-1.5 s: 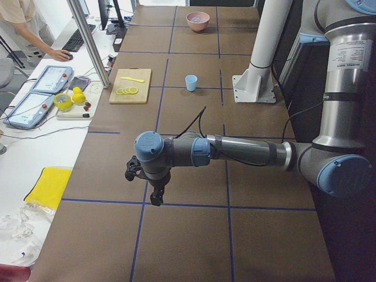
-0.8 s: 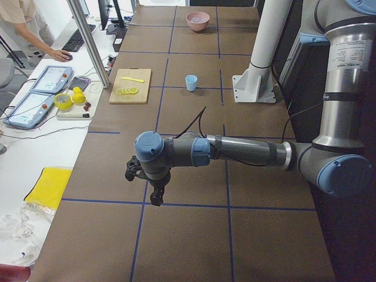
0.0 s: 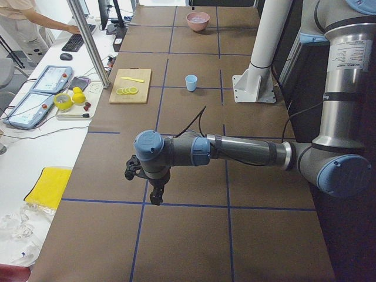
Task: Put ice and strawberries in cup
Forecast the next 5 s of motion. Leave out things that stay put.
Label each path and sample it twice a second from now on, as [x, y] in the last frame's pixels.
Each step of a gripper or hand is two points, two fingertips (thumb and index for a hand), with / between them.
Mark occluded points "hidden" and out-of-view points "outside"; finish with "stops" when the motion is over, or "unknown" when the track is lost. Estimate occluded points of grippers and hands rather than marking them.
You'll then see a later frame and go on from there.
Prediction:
clear ice cube: [195, 20] [195, 20] [195, 20] [195, 20] [195, 20] [195, 20] [191, 19] [185, 16] [181, 18] [183, 37] [185, 56]
right gripper: [193, 10]/[193, 8] [193, 14]/[194, 12] [194, 18]/[195, 17] [195, 20]/[195, 18] [195, 21]/[195, 19] [195, 21]/[195, 19] [190, 20]/[191, 18] [185, 17]/[185, 16] [180, 19]/[181, 18] [182, 38]/[183, 36] [184, 57]/[185, 55]
hand on the left: [78, 31]/[82, 32] [77, 30]/[82, 31] [76, 30]/[82, 31] [76, 29]/[81, 30] [72, 37]/[77, 38] [65, 49]/[72, 51] [62, 52]/[69, 54] stops

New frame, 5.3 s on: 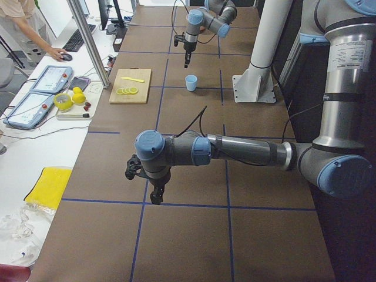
clear ice cube: [186, 68] [187, 71] [189, 74] [190, 77] hidden hidden hidden hidden hidden hidden hidden
right gripper: [186, 68]/[186, 66] [187, 71]/[188, 69] [188, 74]/[189, 72] [190, 77]/[190, 75] [186, 53]/[186, 52] [186, 38]/[186, 37] [187, 24]/[188, 22] [197, 12]/[198, 11] [196, 13]/[200, 14] [196, 15]/[203, 18] [196, 16]/[203, 20]
hand on the left: [61, 52]/[68, 53] [58, 47]/[62, 50] [54, 43]/[57, 46] [51, 38]/[52, 42] [45, 14]/[47, 19] outside outside outside outside outside outside

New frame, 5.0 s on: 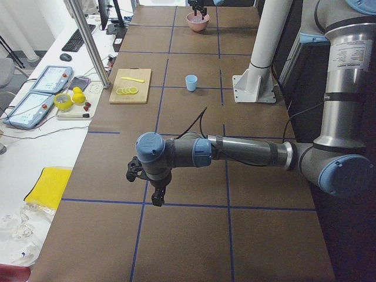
clear ice cube: [201, 21] [201, 21] [201, 21] [201, 21] [201, 21] [199, 20] [194, 19] [190, 18] [186, 30] [186, 45] [190, 62]
right gripper: [196, 16]/[203, 20] [196, 17]/[203, 21] [197, 18]/[204, 22] [198, 19]/[203, 21] [199, 20]/[202, 21] [197, 19]/[200, 21] [193, 19]/[195, 20] [189, 18]/[191, 19] [185, 29]/[186, 30] [186, 44]/[187, 45] [189, 62]/[191, 61]

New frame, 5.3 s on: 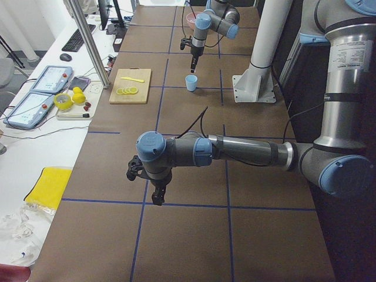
right gripper: [192, 72]/[193, 72] [191, 75]/[193, 74] [190, 75]/[191, 74] [186, 68]/[187, 67] [182, 61]/[183, 59] [183, 41]/[184, 40] [184, 22]/[185, 21] [189, 19]/[190, 18] [195, 18]/[196, 17] [200, 18]/[201, 16] [199, 18]/[200, 16]

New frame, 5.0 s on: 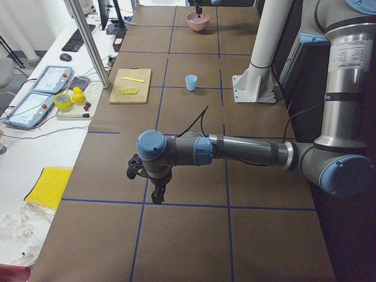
clear ice cube: [199, 18] [199, 18] [199, 18] [197, 17] [192, 17] [186, 17] [183, 25] [185, 46] [187, 64] [189, 71] [191, 78]
right gripper: [199, 18]/[200, 16] [199, 18]/[200, 17] [199, 18]/[199, 17] [197, 18]/[197, 16] [191, 18]/[192, 16] [186, 18]/[186, 16] [183, 26]/[184, 24] [185, 46]/[186, 45] [187, 64]/[188, 62] [189, 71]/[190, 69] [191, 78]/[191, 76]

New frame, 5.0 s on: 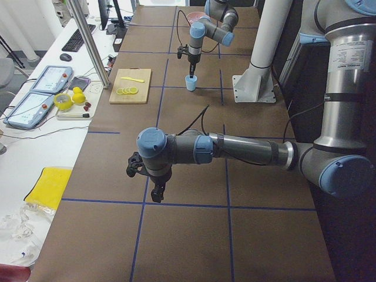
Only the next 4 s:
left gripper: [156, 202]/[158, 199] [154, 200]/[156, 197] [152, 197]/[154, 194] [149, 197]/[152, 194] [146, 197]/[149, 194] [146, 192]/[148, 189] [146, 184]/[148, 181] [150, 175]/[152, 172] [165, 160]/[167, 158]
right gripper: [191, 78]/[192, 76] [186, 72]/[186, 70] [181, 66]/[181, 64] [177, 50]/[178, 49] [176, 25]/[177, 24] outside outside outside outside

